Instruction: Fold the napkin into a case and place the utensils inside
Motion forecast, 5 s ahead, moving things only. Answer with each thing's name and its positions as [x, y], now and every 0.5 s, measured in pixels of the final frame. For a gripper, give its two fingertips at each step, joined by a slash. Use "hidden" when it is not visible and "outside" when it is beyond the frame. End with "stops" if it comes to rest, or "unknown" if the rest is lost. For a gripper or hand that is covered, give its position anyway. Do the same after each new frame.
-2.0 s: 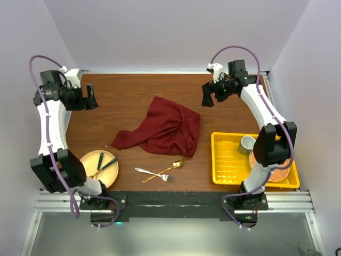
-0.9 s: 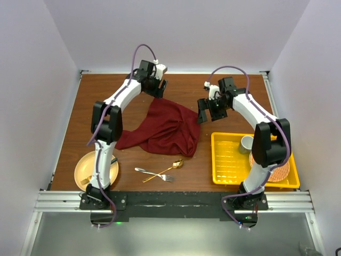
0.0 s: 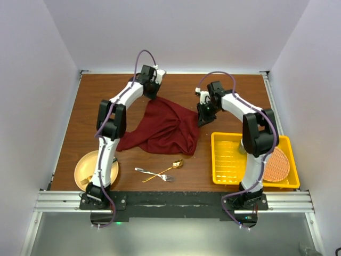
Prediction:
dark red cloth napkin: [162, 129] [155, 127] [149, 125] [152, 125] [156, 125] [158, 125] [158, 125] [157, 123] [152, 116] [137, 112] [140, 121]
robot's left gripper: [154, 98]/[154, 98] [127, 96]/[127, 96] [132, 97]/[132, 97] [132, 98]/[132, 98] [127, 98]/[127, 98] [125, 98]/[125, 98] [125, 98]/[125, 98] [125, 100]/[125, 100] [117, 74]/[117, 74] [115, 61]/[115, 61] [170, 121]/[170, 121]
robot's right gripper: [198, 126]/[199, 126] [195, 100]/[201, 98] [161, 118]/[167, 109] [171, 120]/[172, 118] [200, 100]/[200, 100] [207, 113]/[215, 111] [206, 103]/[213, 102] [206, 100]/[206, 100] [210, 66]/[210, 66] [206, 55]/[218, 52] [197, 84]/[209, 81]

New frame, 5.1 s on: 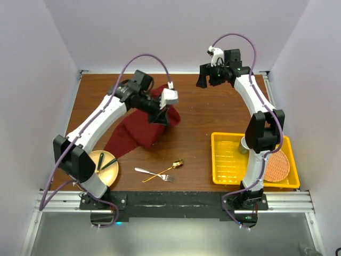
dark red cloth napkin: [142, 124] [145, 125] [145, 126] [145, 126] [146, 120] [148, 103] [174, 62] [157, 74] [162, 105] [158, 121] [159, 116]
robot's left gripper: [168, 123]/[168, 123] [121, 116]/[121, 116] [125, 126]/[125, 126] [125, 125]/[125, 125] [124, 125]/[124, 125] [118, 96]/[118, 96] [103, 42]/[103, 42] [83, 42]/[83, 42] [95, 45]/[95, 45] [110, 67]/[122, 69] [112, 73]/[121, 76]
robot's right gripper: [197, 85]/[208, 82] [182, 97]/[192, 92] [161, 104]/[170, 96] [157, 106]/[166, 98] [162, 102]/[162, 102] [176, 78]/[176, 78] [213, 11]/[213, 11] [239, 22]/[239, 22] [216, 35]/[216, 35] [186, 67]/[201, 63] [190, 78]/[205, 70]

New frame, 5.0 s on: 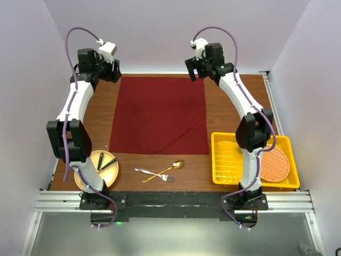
robot's left gripper: [111, 71]/[120, 75] [120, 111]/[124, 114] [119, 127]/[122, 128] [111, 70]/[121, 73] [113, 76]/[122, 74] [113, 81]/[121, 79] [116, 78]/[121, 76] [121, 77]/[123, 76] [124, 76]/[124, 76] [123, 65]/[123, 65] [119, 78]/[119, 78]
robot's right gripper: [190, 76]/[205, 69] [193, 115]/[202, 109] [199, 126]/[204, 122] [198, 75]/[212, 72] [194, 82]/[206, 83] [195, 77]/[205, 79] [196, 78]/[204, 80] [198, 80]/[199, 80] [196, 78]/[196, 78] [194, 74]/[194, 74] [193, 77]/[193, 77]

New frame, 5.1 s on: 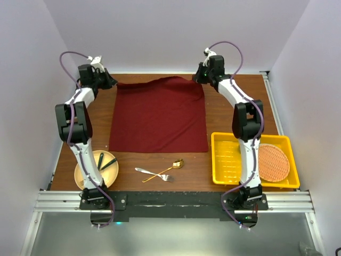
dark red cloth napkin: [159, 117] [159, 125] [159, 129] stops
robot's left gripper: [117, 82]/[117, 82] [109, 98]/[109, 98] [111, 125]/[111, 125] [109, 127]/[112, 129] [116, 126]/[120, 130] [117, 129]/[120, 134] [119, 136]/[121, 141] [119, 138]/[120, 139] [119, 135]/[119, 135] [115, 133]/[115, 133] [114, 139]/[114, 139]
robot's right gripper: [194, 79]/[194, 79] [196, 94]/[196, 94] [198, 120]/[200, 119] [198, 123]/[205, 119] [197, 117]/[203, 113] [203, 125]/[203, 125] [203, 131]/[205, 128] [201, 127]/[203, 125] [202, 125]/[202, 125] [206, 128]/[206, 128] [203, 138]/[203, 138]

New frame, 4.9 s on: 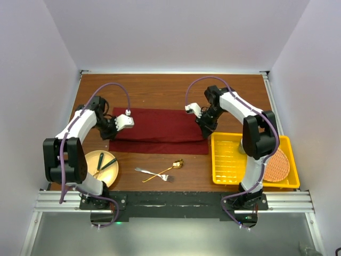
robot's left gripper: [114, 139]/[114, 139] [114, 140]/[114, 140] [114, 142]/[114, 142] [116, 136]/[117, 140] [120, 138]/[120, 138] [118, 129]/[118, 129] [98, 90]/[112, 96] [129, 87]/[139, 87] [145, 104]/[152, 97] [136, 106]/[143, 100] [119, 102]/[128, 104]
robot's right gripper: [204, 138]/[204, 138] [204, 138]/[204, 138] [205, 139]/[205, 139] [202, 138]/[203, 131] [194, 136]/[196, 133] [191, 132]/[194, 127] [184, 93]/[195, 85] [163, 84]/[172, 85] [152, 103]/[161, 109] [157, 107]/[165, 111] [159, 107]/[167, 106]

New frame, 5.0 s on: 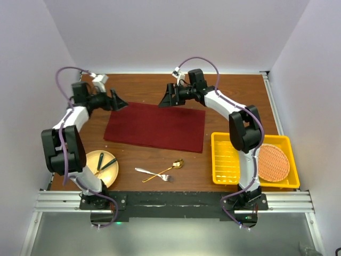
robot's left gripper: [119, 102]/[128, 104] [142, 102]/[144, 102] [121, 127]/[121, 127] [110, 131]/[111, 133] [110, 131]/[111, 133] [109, 131]/[111, 134] [109, 131]/[111, 134] [106, 132]/[108, 135] [102, 133]/[106, 134] [103, 136]/[105, 137] [105, 137]/[105, 137]
robot's right gripper: [159, 107]/[167, 106] [164, 110]/[171, 110] [178, 140]/[179, 138] [195, 148]/[196, 144] [200, 152]/[200, 149] [200, 152]/[200, 148] [200, 152]/[201, 149] [201, 149]/[201, 149] [200, 148]/[200, 148] [200, 148]/[200, 148] [199, 151]/[200, 146]

